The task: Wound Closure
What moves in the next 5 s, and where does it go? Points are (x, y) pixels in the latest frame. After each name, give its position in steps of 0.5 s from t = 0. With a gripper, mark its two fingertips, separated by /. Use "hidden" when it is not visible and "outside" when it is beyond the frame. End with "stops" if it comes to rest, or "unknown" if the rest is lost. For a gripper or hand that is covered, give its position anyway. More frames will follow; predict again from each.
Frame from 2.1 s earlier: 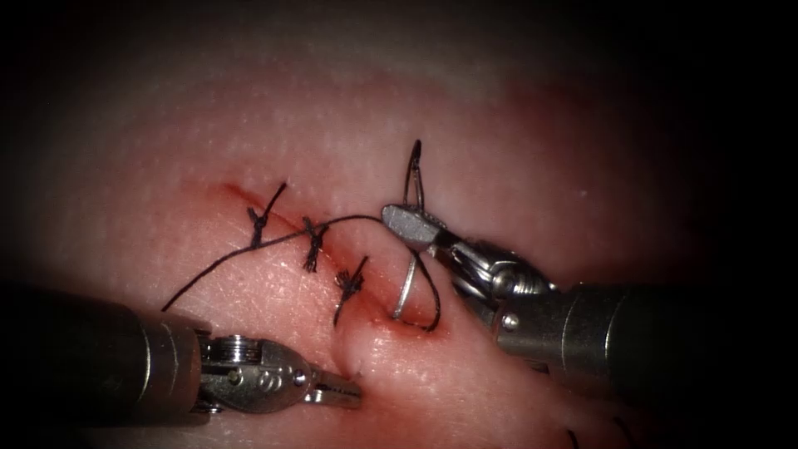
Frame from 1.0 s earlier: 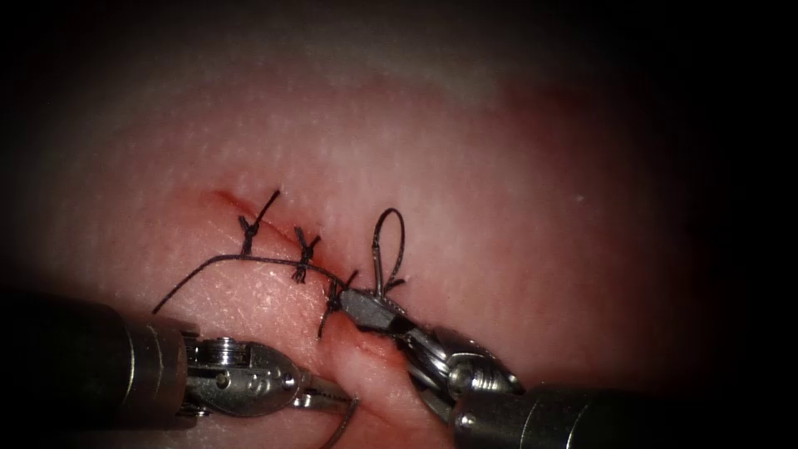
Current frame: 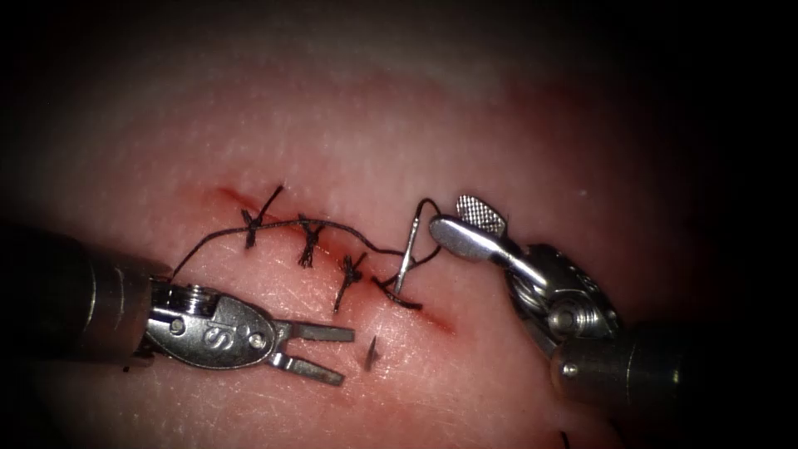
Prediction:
curved suture needle: (395, 289) (395, 291) (381, 289) (364, 287) (329, 288) (295, 289) (264, 282) (293, 215) (231, 72) (201, 102) (172, 131)
black suture thread: (332, 234) (337, 233) (338, 233) (338, 228) (332, 208) (326, 188) (322, 172) (355, 191) (380, 168) (377, 168) (373, 168)
left gripper: (354, 335)/(343, 380) (389, 323)/(357, 423) (390, 321)/(373, 379) (382, 317)/(377, 342) (343, 304)/(334, 328) (304, 291)/(291, 315) (269, 276)/(253, 302) (281, 224)/(264, 259) (223, 81)/(218, 125) (188, 120)/(185, 163) (152, 160)/(152, 201)
right gripper: (431, 226)/(460, 198) (453, 269)/(476, 242) (439, 346)/(460, 297) (425, 404)/(444, 341) (412, 392)/(429, 341) (399, 380)/(415, 341) (389, 370)/(404, 342) (387, 374)/(409, 334) (382, 387)/(408, 335) (361, 377)/(391, 322) (340, 367)/(374, 309)

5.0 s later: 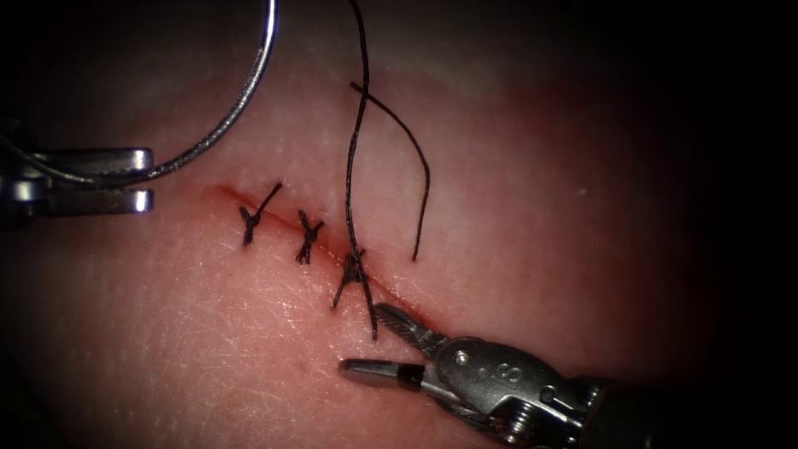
curved suture needle: (172, 131) (164, 176) (156, 220) (146, 254) (125, 244) (89, 186) (86, 184) (91, 198) (95, 211) (99, 224) (101, 226)
black suture thread: (373, 168) (334, 213) (295, 257) (260, 294) (241, 295) (229, 273) (231, 268) (238, 272) (246, 278) (254, 283) (279, 254)
left gripper: (152, 160)/(152, 201) (143, 206)/(145, 243) (134, 251)/(137, 285) (123, 287)/(127, 316) (102, 274)/(105, 303) (58, 218)/(63, 245) (60, 214)/(66, 239) (65, 227)/(71, 253) (68, 242)/(74, 268) (72, 257)/(77, 283) (75, 256)/(80, 282)
right gripper: (340, 367)/(374, 309) (304, 394)/(329, 354) (268, 422)/(283, 399) (239, 444)/(247, 435) outside (312, 447)/(327, 424) (396, 369)/(425, 312) (412, 314)/(439, 263) (406, 269)/(425, 237) (400, 225)/(411, 211) (405, 189)/(414, 180)

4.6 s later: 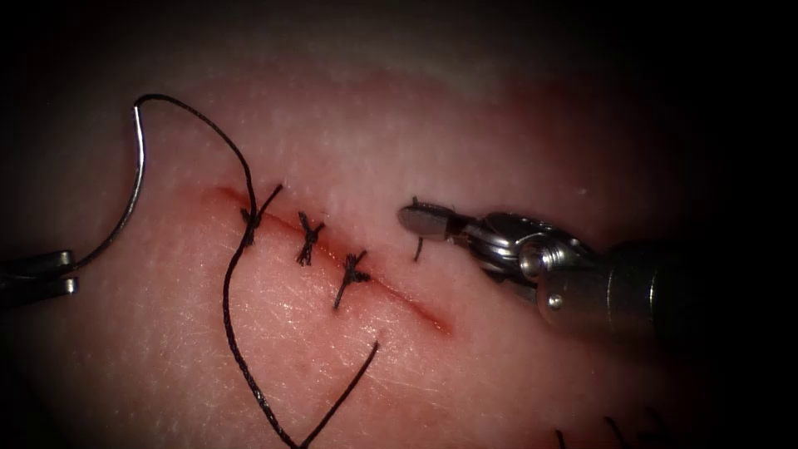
curved suture needle: (100, 227) (101, 225) (89, 234) (78, 255) (65, 281) (62, 287) (62, 287) (62, 287) (60, 295) (54, 314) (48, 333)
black suture thread: (256, 284) (284, 247) (292, 228) (282, 229) (266, 229) (265, 229) (267, 229) (267, 229) (270, 242) (276, 273) (283, 303)
left gripper: (72, 259)/(77, 286) (75, 256)/(81, 282) (57, 205)/(87, 306) (9, 256)/(40, 369) outside outside (137, 148)/(150, 304) (156, 120)/(172, 256) (176, 108)/(193, 211) (178, 150)/(189, 221) (181, 193)/(185, 231)
right gripper: (399, 216)/(408, 206) (406, 182)/(416, 173) (410, 167)/(420, 158) (413, 178)/(422, 169) (413, 194)/(422, 185) (426, 213)/(451, 178) (442, 243)/(473, 190) (449, 273)/(478, 215) (440, 286)/(469, 227) (416, 285)/(447, 223) (393, 284)/(425, 219)

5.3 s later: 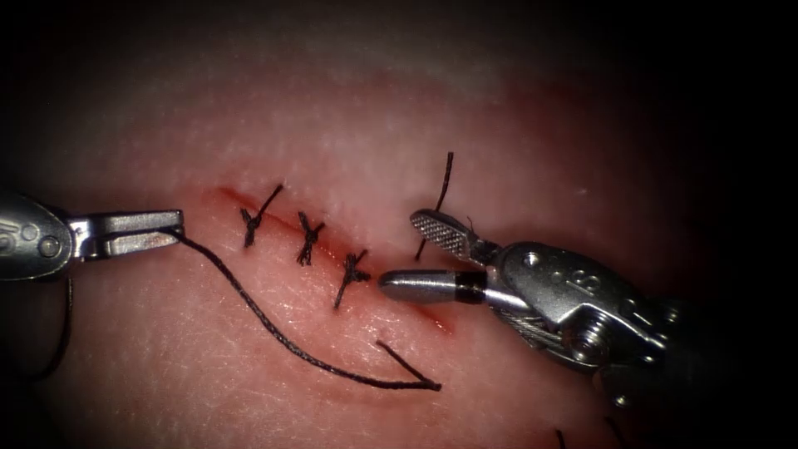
curved suture needle: (45, 344) (67, 352) (105, 337) (115, 334) (110, 351) (106, 370) (110, 378) (117, 367) (127, 355) (135, 359) (139, 370)
black suture thread: (287, 322) (302, 327) (343, 274) (359, 267) (377, 268) (387, 270) (376, 279) (357, 276) (345, 272) (356, 272) (381, 272)
left gripper: (182, 218)/(182, 237) (213, 226)/(214, 246) (287, 182)/(286, 202) (317, 190)/(317, 206) (328, 243)/(328, 260) (332, 291)/(332, 309) (333, 292)/(334, 312) (325, 236)/(324, 256) (327, 200)/(327, 218) (337, 217)/(338, 239) (345, 253)/(347, 283)
right gripper: (379, 283)/(411, 217) (357, 226)/(364, 213) (291, 297)/(295, 283) (243, 319)/(246, 303) (259, 280)/(282, 220) (291, 251)/(328, 176) (310, 261)/(339, 204) (297, 301)/(309, 261) (275, 340)/(279, 304) (285, 326)/(294, 281) (315, 280)/(336, 222)

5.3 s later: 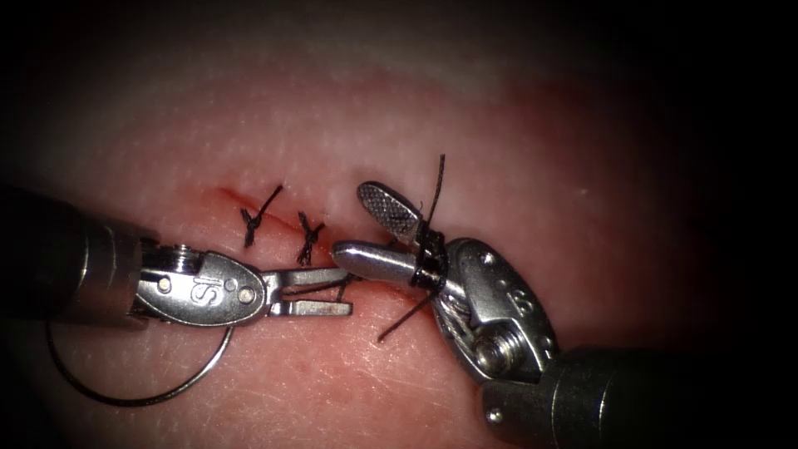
curved suture needle: (142, 377) (146, 378) (155, 372) (153, 381) (152, 391) (153, 392) (153, 390) (162, 402) (180, 405) (204, 396) (219, 386)
black suture thread: (395, 272) (390, 272) (384, 269) (385, 266) (386, 263) (385, 262) (384, 268) (383, 271) (409, 279) (418, 273) (418, 259)
left gripper: (349, 274)/(352, 309) (314, 267)/(318, 322) (324, 277)/(332, 347) (318, 296)/(321, 360) (312, 314)/(310, 374) (271, 213)/(286, 349) (291, 237)/(301, 319) (289, 287)/(289, 301) (328, 298)/(328, 314) (359, 294)/(359, 310) (375, 284)/(375, 300)
right gripper: (333, 252)/(360, 187) (323, 274)/(352, 207) (314, 288)/(344, 220) (318, 283)/(347, 213) (321, 278)/(350, 207) (322, 279)/(350, 211) (319, 288)/(348, 220) (319, 292)/(349, 222) (348, 259)/(393, 207) (387, 230)/(433, 201) (398, 201)/(444, 188)

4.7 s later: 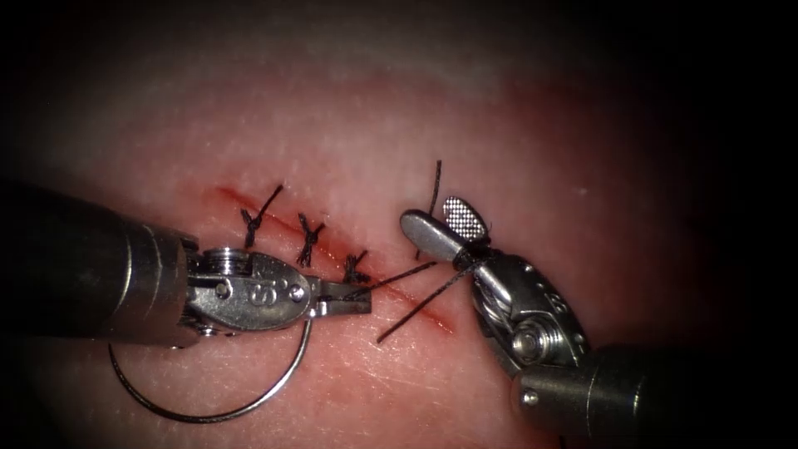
curved suture needle: (214, 392) (222, 383) (223, 375) (229, 347) (256, 286) (304, 193) (336, 124) (362, 79) (383, 64) (399, 55) (401, 26)
black suture thread: (421, 271) (416, 252) (413, 248) (418, 248) (409, 246) (391, 230) (394, 208) (401, 198) (409, 193) (405, 182) (415, 193)
left gripper: (372, 292)/(372, 308) (377, 278)/(377, 294) (367, 266)/(367, 284) (367, 231)/(366, 248) (386, 164)/(386, 180) (423, 78)/(424, 94) (436, 29)/(437, 40) (439, 0)/(439, 0) outside outside outside
right gripper: (403, 218)/(449, 198) (395, 190)/(440, 181) (403, 186)/(419, 180) (404, 195)/(412, 190) (383, 221)/(392, 216) (361, 255)/(371, 249) (369, 281)/(379, 274) (365, 315)/(378, 307) (366, 308)/(380, 300) (354, 308)/(367, 300) (331, 358)/(344, 350)

